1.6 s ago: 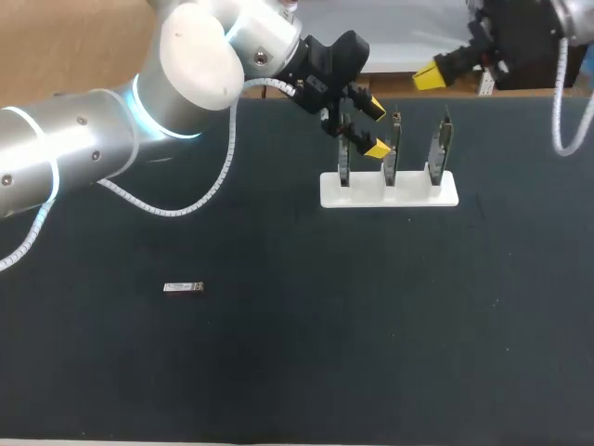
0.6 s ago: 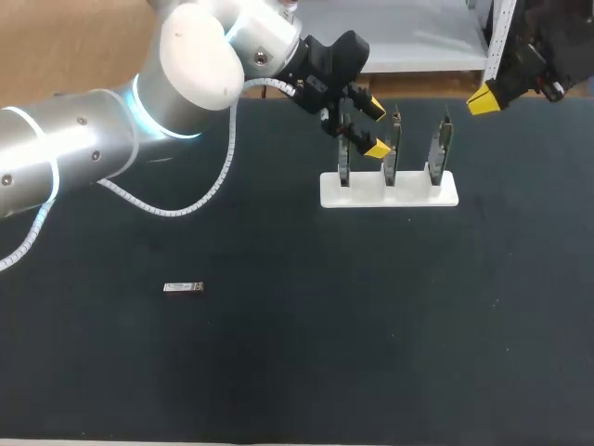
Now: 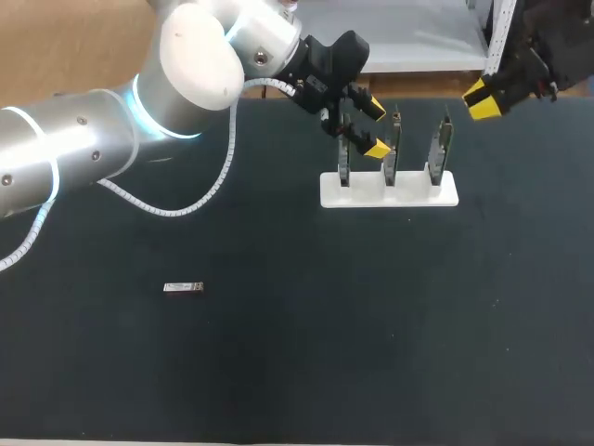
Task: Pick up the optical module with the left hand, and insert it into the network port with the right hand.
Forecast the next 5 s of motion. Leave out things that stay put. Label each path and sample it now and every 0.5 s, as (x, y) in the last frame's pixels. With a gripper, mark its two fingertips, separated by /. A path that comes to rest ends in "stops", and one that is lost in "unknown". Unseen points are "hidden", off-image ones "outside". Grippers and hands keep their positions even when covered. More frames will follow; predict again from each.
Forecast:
robot's left gripper: (381, 118)/(385, 152) (382, 108)/(386, 143) (345, 78)/(345, 120) (255, 126)/(248, 173) (201, 198)/(199, 247) (172, 233)/(168, 280) (171, 258)/(166, 303) (168, 271)/(164, 317) (171, 273)/(166, 319) (173, 281)/(170, 310) (174, 292)/(174, 298)
robot's right gripper: (470, 114)/(466, 105) (476, 124)/(461, 96) stops

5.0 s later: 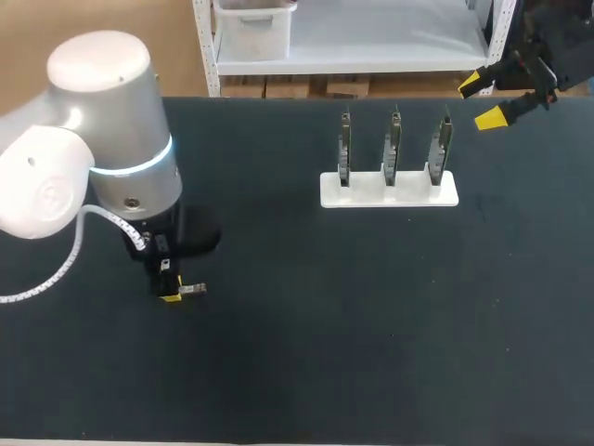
small silver optical module: (187, 290) (224, 184) (261, 79) (323, 39) (368, 43) (406, 46) (430, 53) (445, 63) (454, 72) (458, 79) (457, 84)
robot's left gripper: (174, 292)/(174, 298) (200, 215)/(201, 221) (252, 91)/(255, 97) (317, 49)/(319, 55) (364, 54)/(365, 59) (403, 57)/(404, 63) (430, 65)/(431, 70) (445, 78)/(447, 83) (454, 87)/(456, 92) (455, 91)/(457, 96) (454, 95)/(456, 100)

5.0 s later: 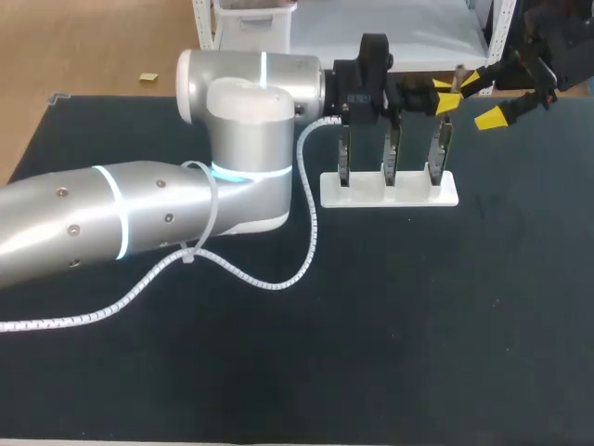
robot's left gripper: (454, 95)/(456, 100) (455, 96)/(456, 101) (455, 97)/(457, 101) (455, 98)/(457, 102) (455, 98)/(457, 102) (455, 98)/(457, 102) (454, 98)/(456, 102) (454, 96)/(456, 102) (451, 88)/(462, 118) (441, 90)/(452, 124) (434, 99)/(442, 134)
robot's right gripper: (476, 125)/(461, 96) (476, 125)/(461, 96) (476, 125)/(461, 96) (475, 119)/(461, 90) (472, 93)/(459, 62) (459, 93)/(446, 62) (451, 82)/(447, 70) stops

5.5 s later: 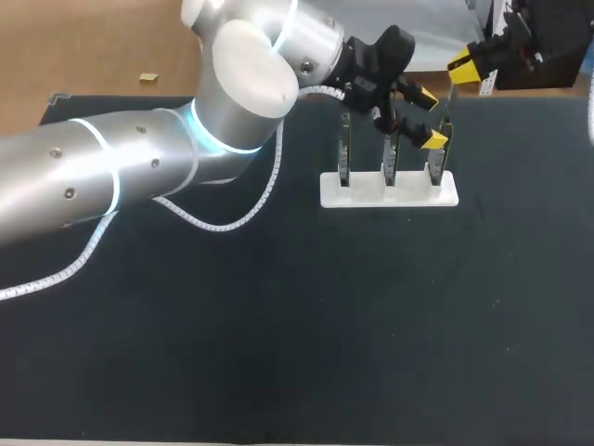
small silver optical module: (456, 85) (455, 85) (456, 85) (457, 85) (459, 85) (457, 89) (453, 95) (450, 100) stops
robot's left gripper: (433, 108)/(441, 142) (430, 113)/(437, 147) (430, 118)/(436, 153) stops
robot's right gripper: (451, 78)/(449, 73) (450, 77)/(448, 72) (451, 78)/(449, 73) (453, 78)/(451, 73) (454, 78)/(452, 73) (451, 83)/(449, 78) (448, 90)/(446, 85) (447, 95)/(445, 90) stops

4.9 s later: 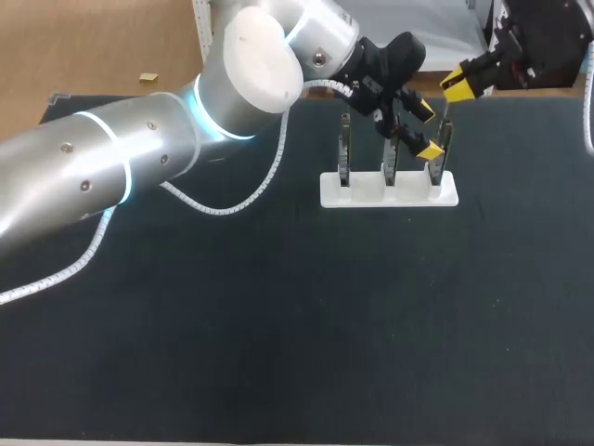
robot's right gripper: (446, 96)/(444, 91) (446, 100)/(444, 95) (446, 96)/(444, 90) (446, 100)/(444, 95) (446, 98)/(444, 93) (445, 102)/(443, 97) (444, 106)/(443, 101) (449, 107)/(441, 81) (464, 88)/(455, 67) (453, 82)/(453, 82) (450, 89)/(450, 89)

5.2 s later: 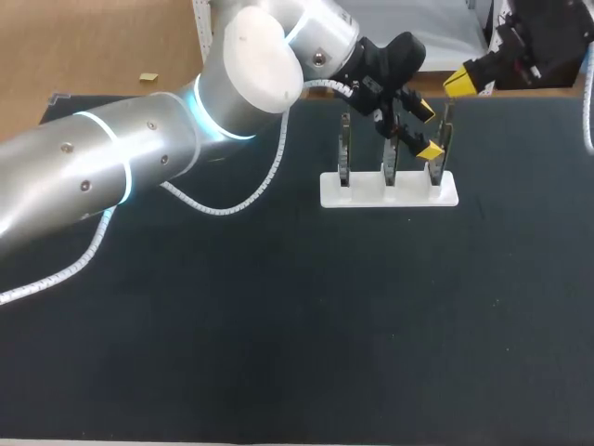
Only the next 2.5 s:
small silver optical module: (448, 110) (446, 118) (445, 125) stops
robot's right gripper: (447, 92)/(447, 92) (445, 103)/(445, 103) (446, 111)/(446, 110) stops

